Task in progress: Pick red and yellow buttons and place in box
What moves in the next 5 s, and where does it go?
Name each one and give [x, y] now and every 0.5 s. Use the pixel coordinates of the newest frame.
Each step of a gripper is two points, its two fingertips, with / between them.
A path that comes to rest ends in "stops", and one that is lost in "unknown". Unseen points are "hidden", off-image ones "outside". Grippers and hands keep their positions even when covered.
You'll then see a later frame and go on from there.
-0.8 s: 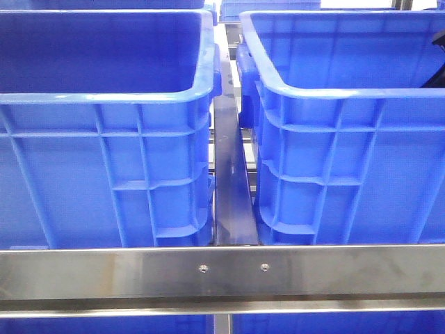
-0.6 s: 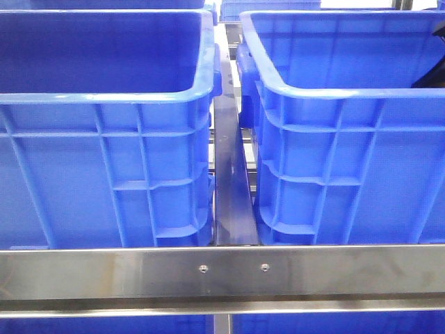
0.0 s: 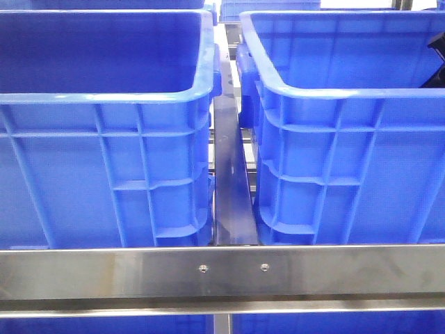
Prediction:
right gripper: [407, 106]/[430, 118] [396, 104]/[417, 115] [405, 102]/[426, 113] [424, 54]/[439, 64] outside outside outside outside outside outside outside

